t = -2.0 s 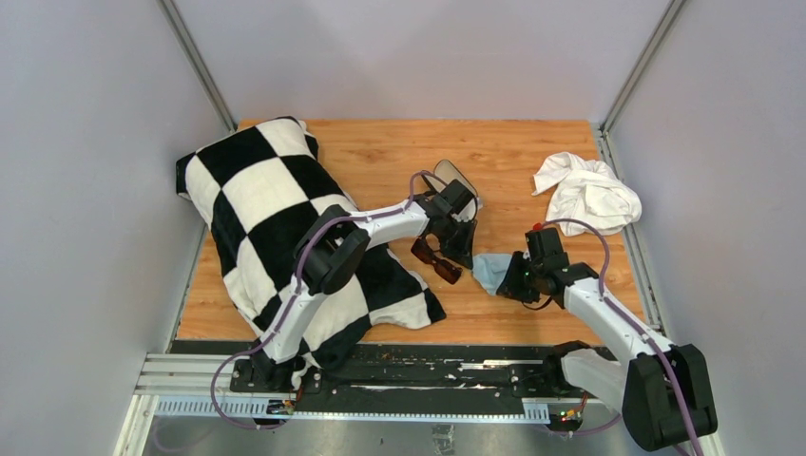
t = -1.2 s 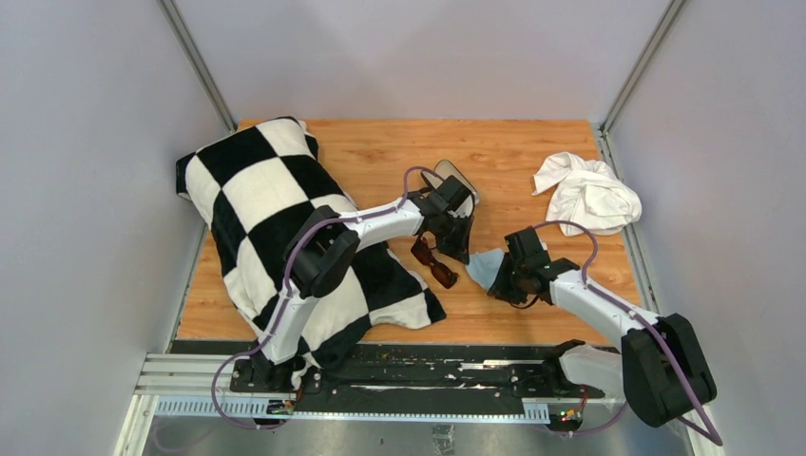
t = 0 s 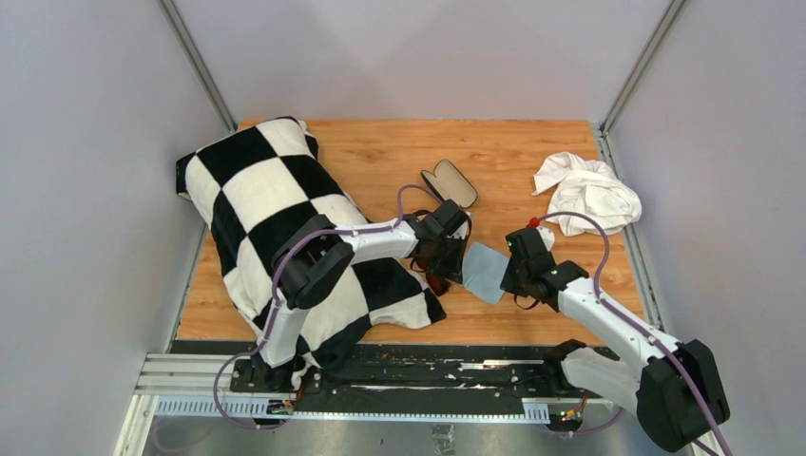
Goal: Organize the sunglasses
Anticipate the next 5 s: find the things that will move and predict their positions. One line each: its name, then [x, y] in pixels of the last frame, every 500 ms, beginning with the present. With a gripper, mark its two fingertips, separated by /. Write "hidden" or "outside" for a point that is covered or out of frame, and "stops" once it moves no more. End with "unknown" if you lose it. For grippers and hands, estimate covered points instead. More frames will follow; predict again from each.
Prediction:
light blue cleaning cloth: [486, 272] [484, 271] [481, 271] [487, 257] [503, 210] [496, 241] [488, 276] stops
robot's left gripper: [461, 280]/[461, 280] [462, 271]/[462, 271] [461, 271]/[461, 271] [479, 249]/[479, 249] [497, 186]/[497, 186] [468, 277]/[468, 277] [463, 289]/[464, 289] [459, 278]/[467, 279] [468, 243]/[481, 248] [463, 249]/[469, 252] [468, 248]/[472, 250]
robot's right gripper: [506, 283]/[506, 283] [495, 304]/[503, 307] [488, 297]/[493, 298] [499, 278]/[499, 278] [521, 208]/[521, 208] [512, 293]/[512, 293] [508, 304]/[508, 304] [505, 294]/[521, 298] [515, 266]/[529, 272] stops

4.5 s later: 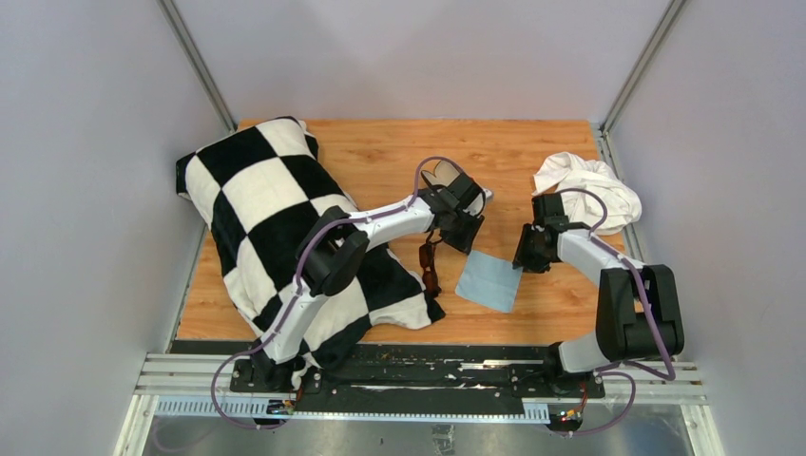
robot's left gripper: [463, 249]/[469, 253] [468, 248]/[472, 250] [470, 250]/[475, 252] [477, 254]/[478, 254] stops

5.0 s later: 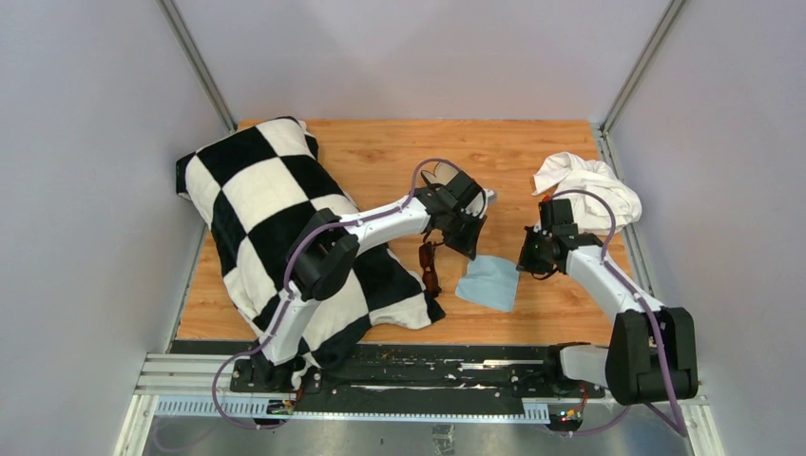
robot's left gripper: [474, 258]/[474, 258] [468, 265]/[468, 265] [476, 250]/[476, 250] [464, 262]/[464, 262] stops
robot's right gripper: [518, 267]/[518, 267] [515, 287]/[515, 287] [516, 287]/[516, 287] [512, 290]/[512, 290] [507, 294]/[511, 295] [503, 286]/[510, 287] [503, 284]/[506, 285] [504, 282]/[509, 283] stops

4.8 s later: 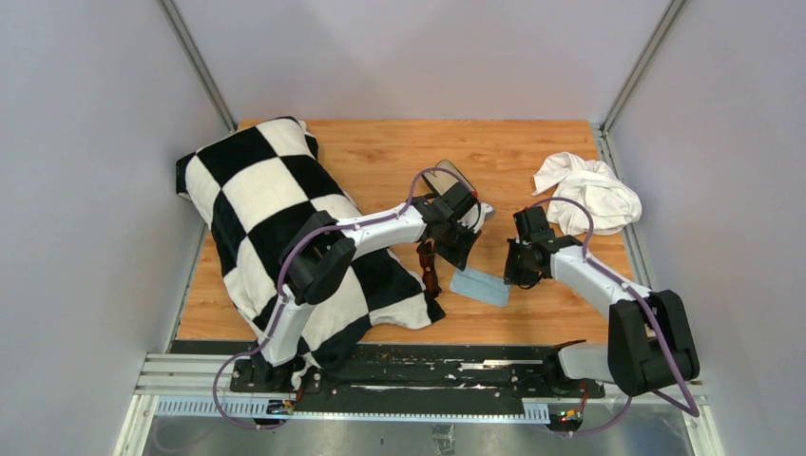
robot's left gripper: [464, 268]/[464, 268] [464, 270]/[464, 270] [459, 277]/[459, 277] [454, 273]/[462, 279] [462, 266]/[471, 271] [465, 272]/[474, 276] [468, 279]/[476, 282] [464, 272]/[473, 276] [454, 263]/[464, 267] [431, 188]/[446, 188] [428, 190]/[442, 188]
robot's right gripper: [507, 280]/[507, 280] [507, 278]/[507, 278] [508, 287]/[508, 287] [502, 291]/[506, 291] [502, 285]/[506, 285] [498, 283]/[500, 284] [492, 283]/[493, 283] [497, 279]/[498, 279] [503, 278]/[505, 279] [505, 252]/[512, 255] [506, 259]/[514, 261]

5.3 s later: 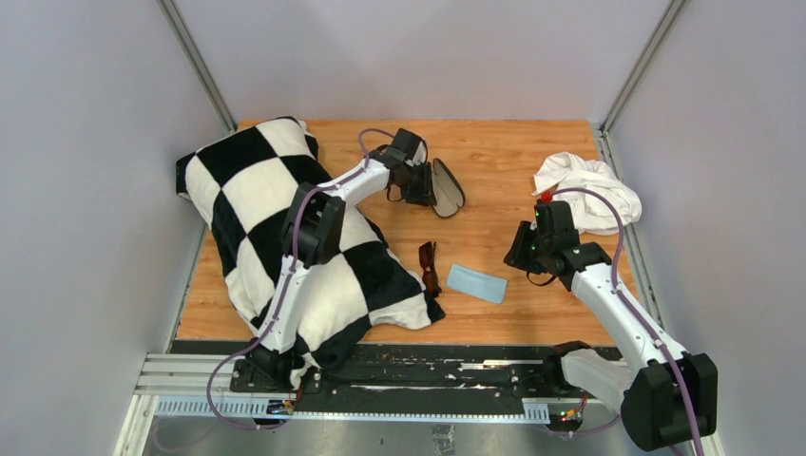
glasses case with beige lining: [445, 188] [458, 199] [473, 213] stops
robot's left gripper: [428, 204]/[435, 203] [442, 223]/[449, 222] [467, 233]/[477, 229] [457, 219]/[472, 217] [446, 261]/[462, 265] [442, 277]/[456, 282] [448, 278]/[459, 282] [454, 280]/[459, 281] stops
robot's right gripper: [506, 259]/[514, 262] [504, 264]/[512, 266] [505, 266]/[513, 269] [501, 270]/[516, 275] [500, 283]/[514, 288] [500, 290]/[508, 293] [498, 288]/[506, 291] [498, 288]/[506, 291] [502, 288]/[510, 291] [499, 284]/[504, 286] [501, 285]/[501, 285]

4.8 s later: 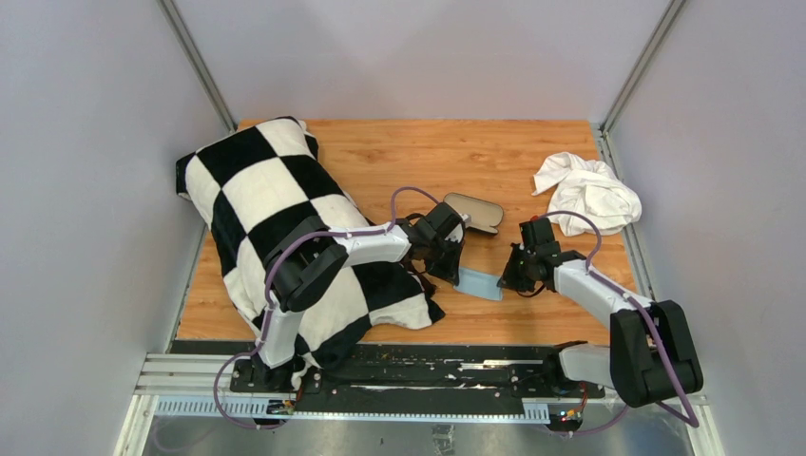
light blue cleaning cloth: [479, 283] [485, 268] [477, 217] [468, 223] [464, 228] stops
robot's left gripper: [457, 283]/[457, 283] [468, 264]/[468, 264] [464, 201]/[464, 201] [451, 215]/[451, 215] [444, 230]/[444, 230] stops
robot's right gripper: [500, 284]/[500, 284] [501, 268]/[501, 268] [491, 221]/[491, 221] [486, 226]/[486, 226] [484, 225]/[484, 225] [488, 225]/[488, 225] [487, 227]/[491, 227] [487, 219]/[489, 219] [477, 230]/[478, 230] [483, 233]/[484, 234] [484, 233]/[485, 234]

